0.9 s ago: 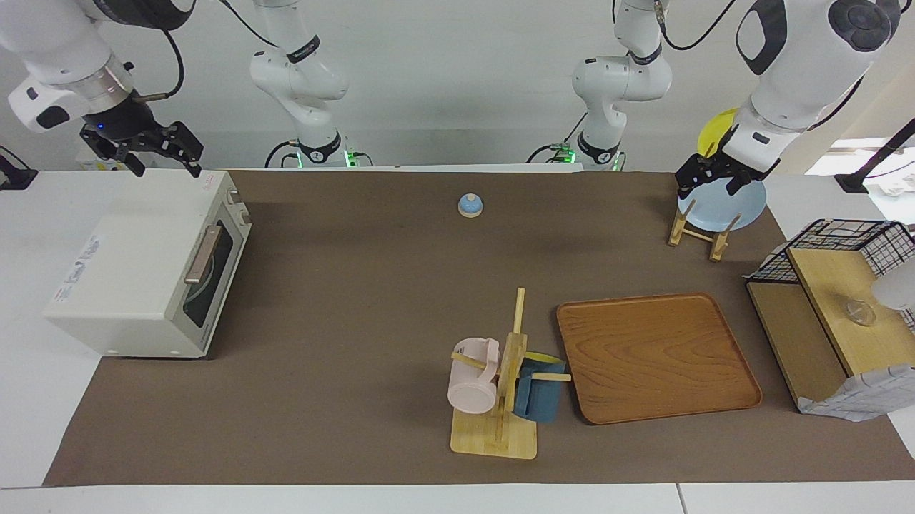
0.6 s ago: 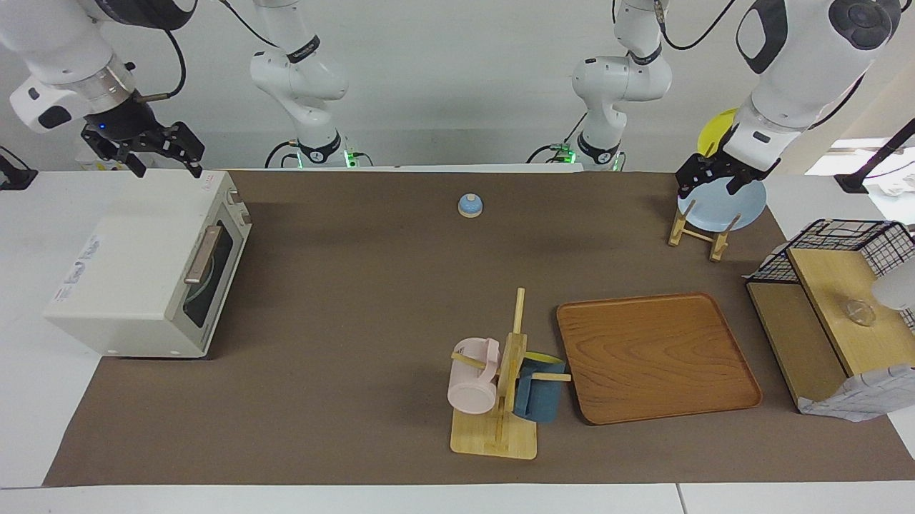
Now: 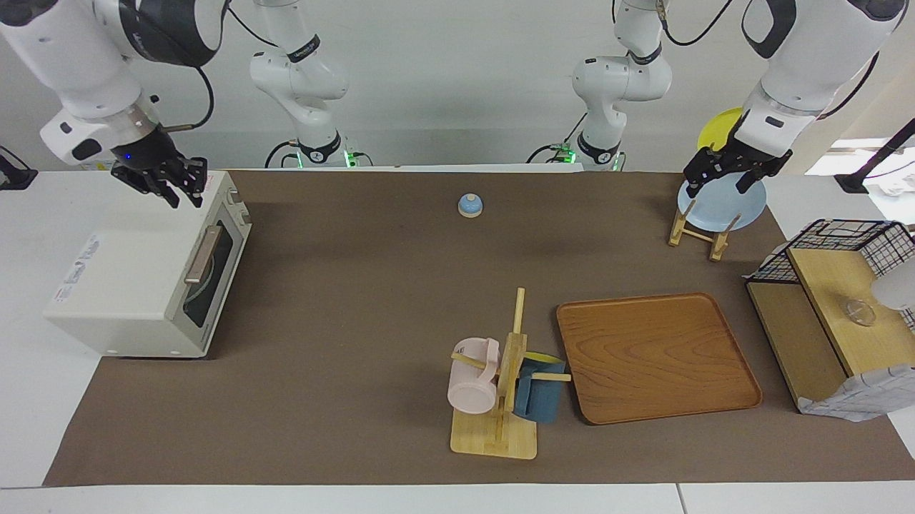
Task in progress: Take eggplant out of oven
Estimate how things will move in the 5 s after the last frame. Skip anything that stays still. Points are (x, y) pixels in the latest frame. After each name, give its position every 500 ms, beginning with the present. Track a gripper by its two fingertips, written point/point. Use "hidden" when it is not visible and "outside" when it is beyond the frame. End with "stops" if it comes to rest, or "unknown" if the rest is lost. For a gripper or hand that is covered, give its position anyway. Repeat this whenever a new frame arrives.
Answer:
oven door with glass window: (213, 268) (213, 268) (215, 270) (238, 284) (255, 293) stops
pale green plate: hidden hidden hidden (203, 276) (204, 278) (209, 281) (213, 281) (218, 283) (310, 271) (422, 265) (470, 273)
dark purple eggplant: hidden hidden hidden (193, 274) (195, 278) (200, 283) (202, 283) (209, 284) (298, 270) (408, 263) (459, 271)
robot's right gripper: (178, 208)/(199, 208) (205, 243)/(205, 243) (206, 249)/(207, 249) (271, 274)/(271, 274) (294, 308)/(297, 308) (259, 288)/(282, 289) (246, 281)/(267, 283) (251, 279)/(255, 279) (337, 264)/(338, 264) (472, 270)/(473, 270) (515, 274)/(523, 276)

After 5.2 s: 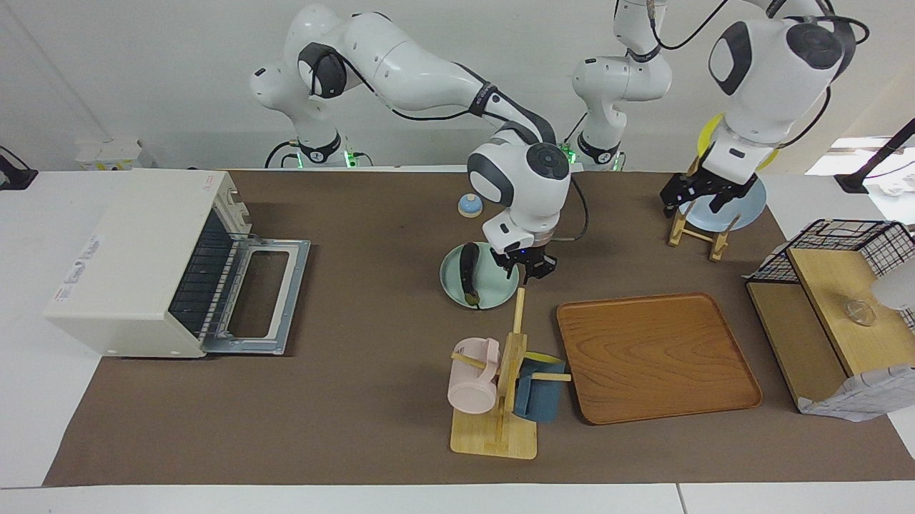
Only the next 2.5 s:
dark purple eggplant: (469, 273) (469, 273) (469, 273) (490, 281) (569, 309) (650, 334)
robot's left gripper: (674, 212)/(716, 206) (520, 256)/(558, 251) (457, 264)/(492, 260) (468, 280)/(484, 276) (568, 311)/(582, 307) (636, 328)/(659, 325)
robot's right gripper: (509, 278)/(524, 283) (382, 274)/(396, 277) (308, 293)/(310, 293) (303, 297)/(305, 297) (299, 297)/(301, 297) (289, 286)/(290, 286)

